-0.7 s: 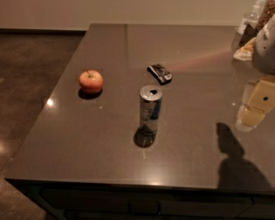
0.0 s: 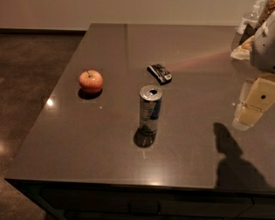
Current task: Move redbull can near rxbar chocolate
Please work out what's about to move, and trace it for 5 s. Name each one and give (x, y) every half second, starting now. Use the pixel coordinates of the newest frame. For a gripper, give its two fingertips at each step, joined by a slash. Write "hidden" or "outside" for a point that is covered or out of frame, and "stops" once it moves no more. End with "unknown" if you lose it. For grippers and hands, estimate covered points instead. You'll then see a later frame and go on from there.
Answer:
blue and silver Red Bull can: (150, 110) (150, 110) (150, 110) (150, 110) (150, 110) (150, 110) (149, 112) (149, 111) (154, 100) (160, 88) (167, 79)
robot gripper: (238, 127)/(232, 55) (217, 123)/(214, 53) (194, 124)/(193, 58) (171, 127)/(171, 66) (158, 130)/(159, 70) (150, 132)/(151, 74) (144, 125)/(145, 85) (141, 115)/(142, 91) (145, 103)/(147, 81) (151, 90)/(153, 70) (158, 80)/(159, 62)

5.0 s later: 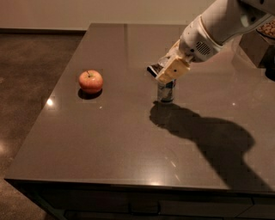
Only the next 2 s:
blue and silver Red Bull can: (167, 79) (169, 73) (171, 70) stops
robot gripper: (158, 80)/(159, 62) (161, 72)/(163, 56) (162, 68)/(164, 53) stops

